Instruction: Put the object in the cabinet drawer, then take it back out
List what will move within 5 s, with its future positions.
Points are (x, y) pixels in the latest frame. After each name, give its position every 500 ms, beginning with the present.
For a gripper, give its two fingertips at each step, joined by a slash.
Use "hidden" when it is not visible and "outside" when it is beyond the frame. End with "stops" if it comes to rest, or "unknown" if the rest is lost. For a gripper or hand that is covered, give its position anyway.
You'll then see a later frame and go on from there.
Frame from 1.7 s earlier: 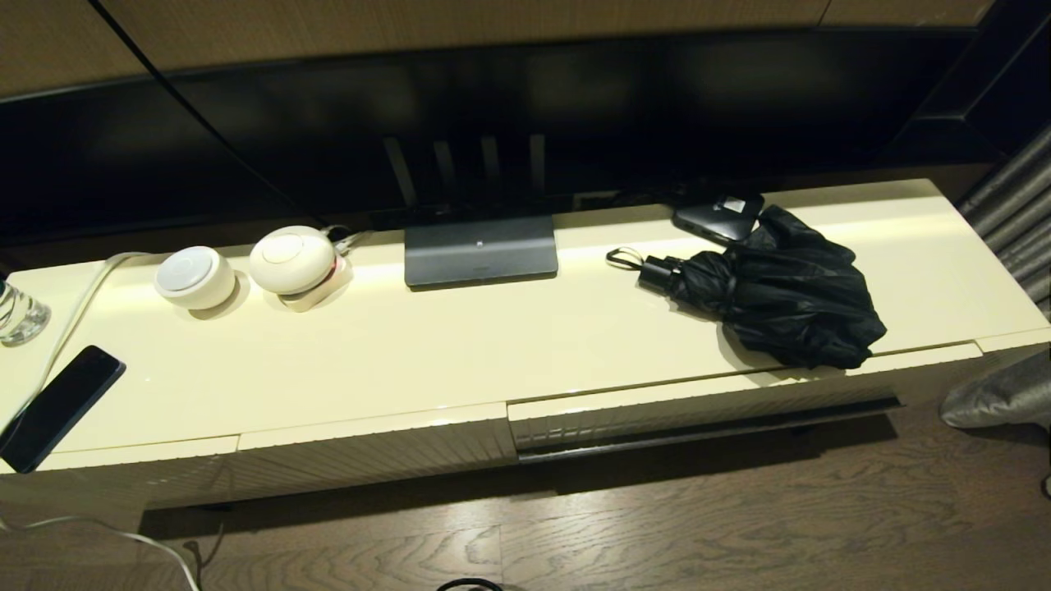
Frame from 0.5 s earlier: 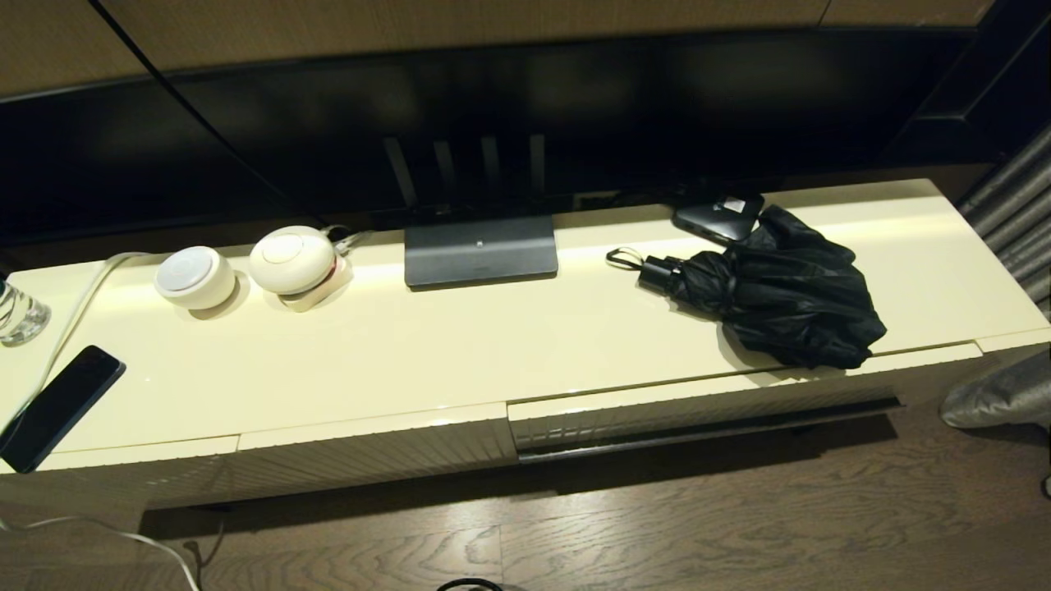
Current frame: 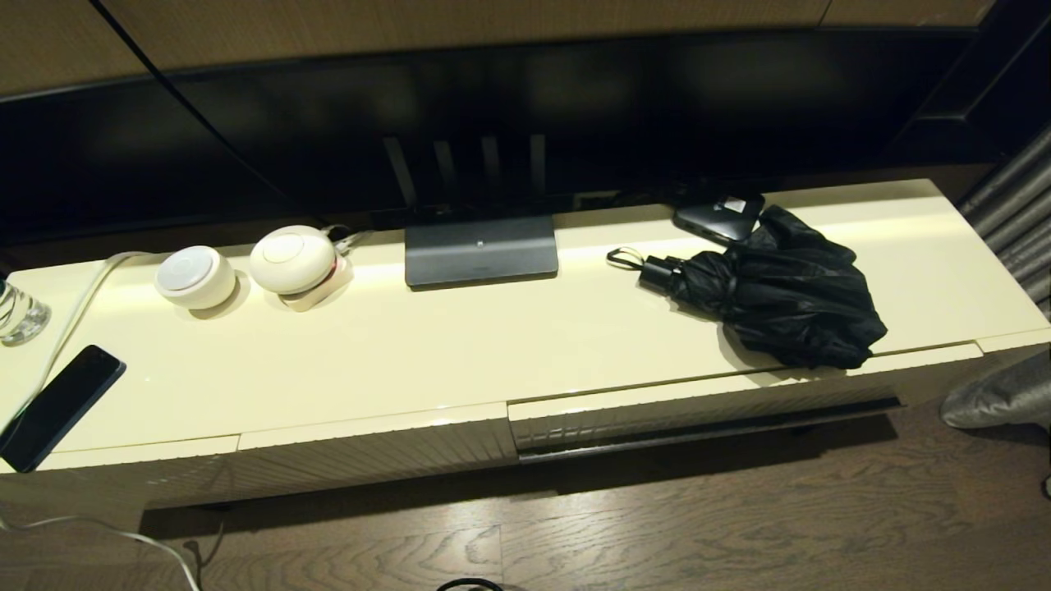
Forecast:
robot's right gripper: outside outside (1010, 405)/(1011, 402) (896, 430)/(896, 427) (798, 462)/(798, 459) (769, 492)/(768, 490) (749, 499)/(749, 497) (730, 497)/(729, 495) (728, 521)/(719, 473) (750, 559)/(724, 485) (740, 549)/(715, 470)

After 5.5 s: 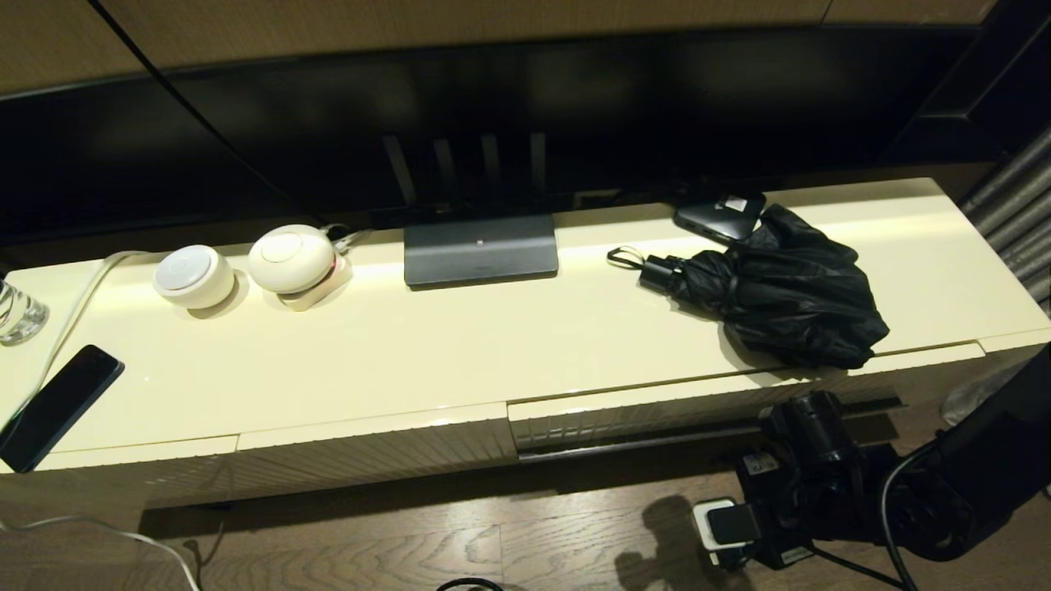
cream cabinet drawer: (728, 368) (728, 368) (728, 368) (728, 368) (728, 368) (728, 368) (729, 372) (733, 383) stops
robot's right gripper: (733, 542)/(708, 462) (721, 525)/(701, 446) (710, 512)/(694, 436) (705, 502)/(692, 429) (700, 495)/(687, 423) (700, 505)/(686, 433) (708, 523)/(690, 449) (712, 535)/(693, 459) (705, 504)/(697, 471) (704, 476)/(704, 474) (710, 475)/(709, 474)

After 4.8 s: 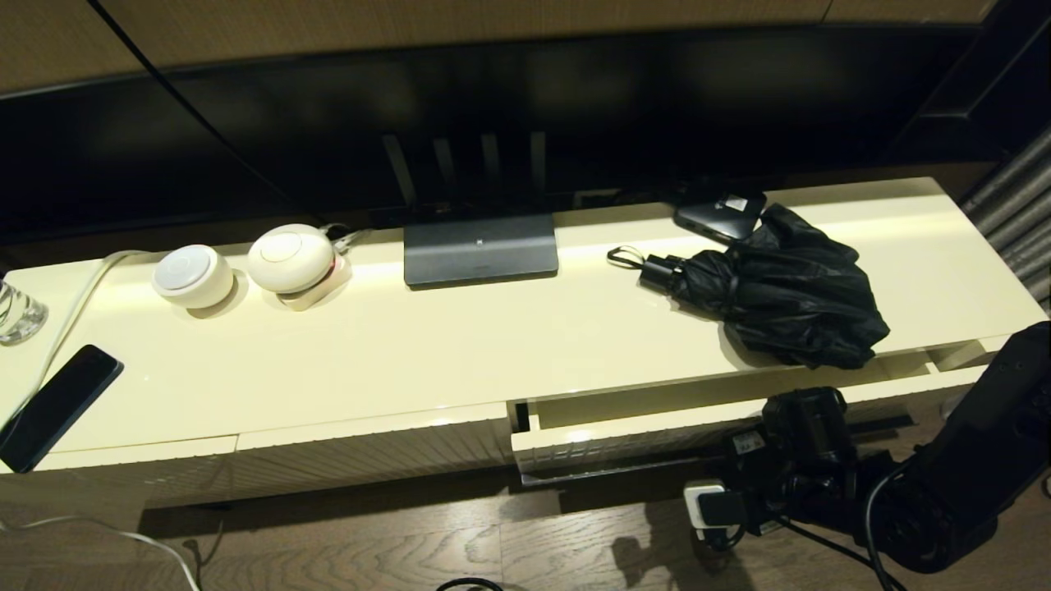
robot's right gripper: (704, 473)/(704, 472) (720, 483)/(720, 481) (797, 509)/(796, 507) (884, 513)/(884, 510) (852, 485)/(852, 483) (792, 447)/(793, 446) (774, 429)/(776, 429) (761, 423)/(763, 423) (759, 412)/(760, 412) (761, 397)/(762, 397) (753, 388)/(755, 388)

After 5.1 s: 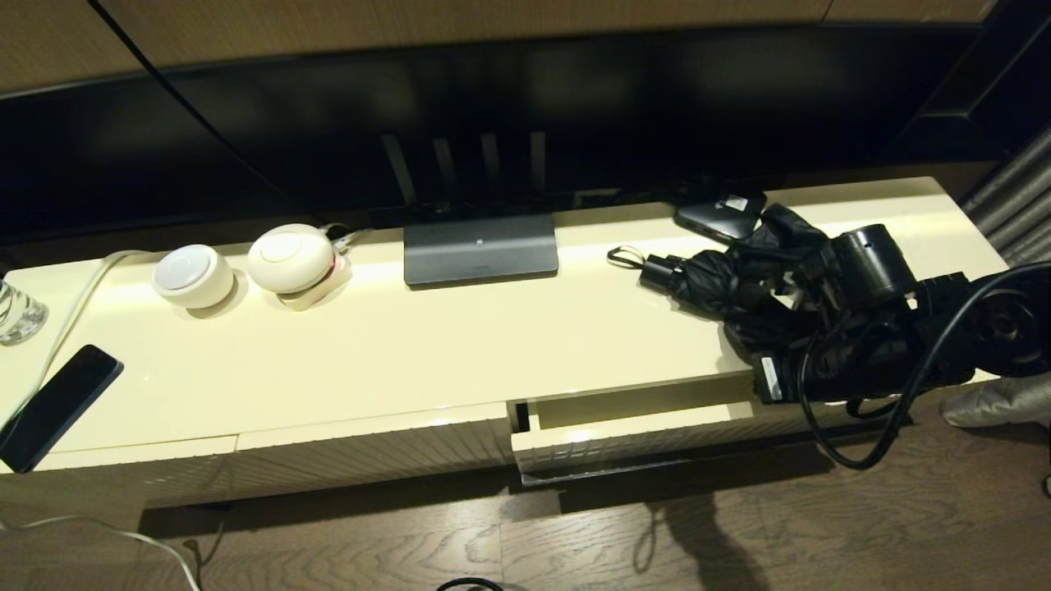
cream cabinet drawer: (736, 389) (742, 406) (751, 432) (753, 438) (762, 462) (767, 475) (767, 476) (767, 476) (768, 480) stops
robot's right gripper: (752, 385)/(754, 385) (756, 421)/(757, 421) (759, 452)/(761, 452) (768, 486)/(770, 486) (786, 525)/(788, 524) (797, 542)/(799, 542) (797, 545)/(798, 544) (785, 535)/(786, 535) (786, 551)/(787, 551) (799, 575)/(801, 574) (796, 519)/(798, 519)

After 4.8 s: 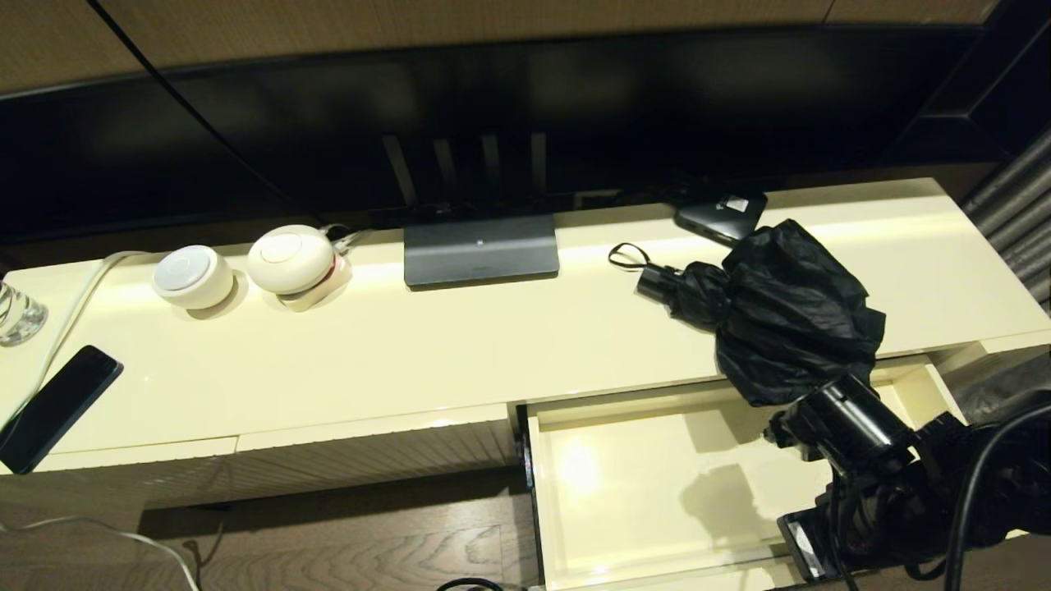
robot's right gripper: (798, 555)/(799, 554) (812, 488)/(814, 487) (893, 439)/(894, 437) (854, 313)/(854, 311) (815, 283)/(816, 281) (805, 294)/(806, 292) (802, 314)/(803, 312) (809, 341)/(810, 340) (802, 341)/(805, 336) (799, 359)/(827, 306) (805, 386)/(830, 310)

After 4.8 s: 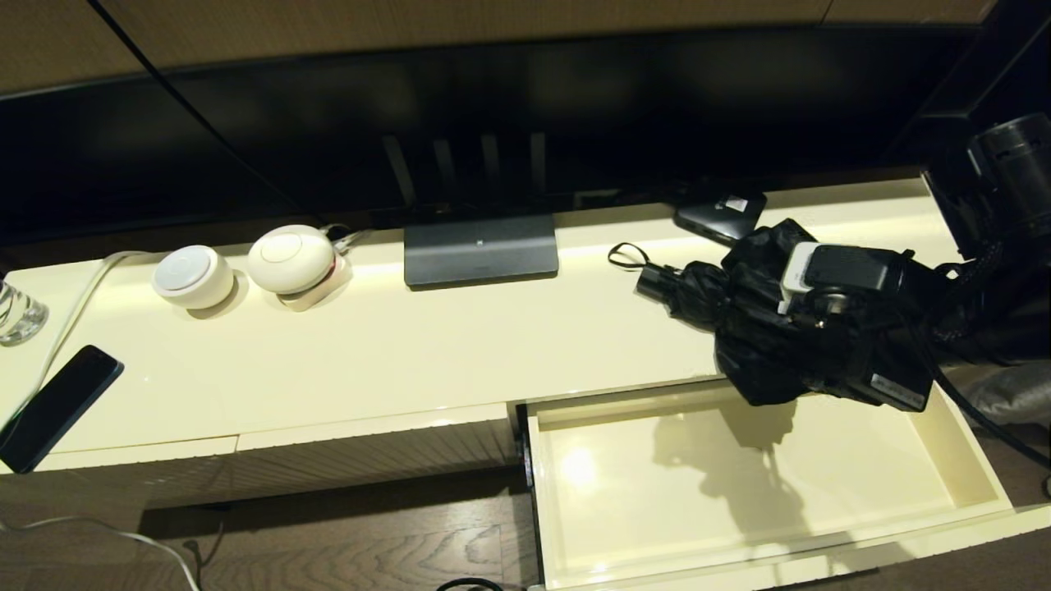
black folding umbrella: (772, 310) (772, 308) (772, 307) (772, 307) (775, 308) (773, 300) (785, 298) (812, 307) (836, 367) (855, 453) (846, 477)
robot's right gripper: (800, 380)/(828, 309) (801, 379)/(829, 304) (788, 375)/(816, 299) (787, 376)/(813, 306) (801, 359)/(811, 332) (804, 343)/(810, 328) (830, 313)/(833, 307) (869, 320)/(871, 314) (926, 378)/(927, 371) (972, 500)/(971, 492) (919, 492)/(918, 486)

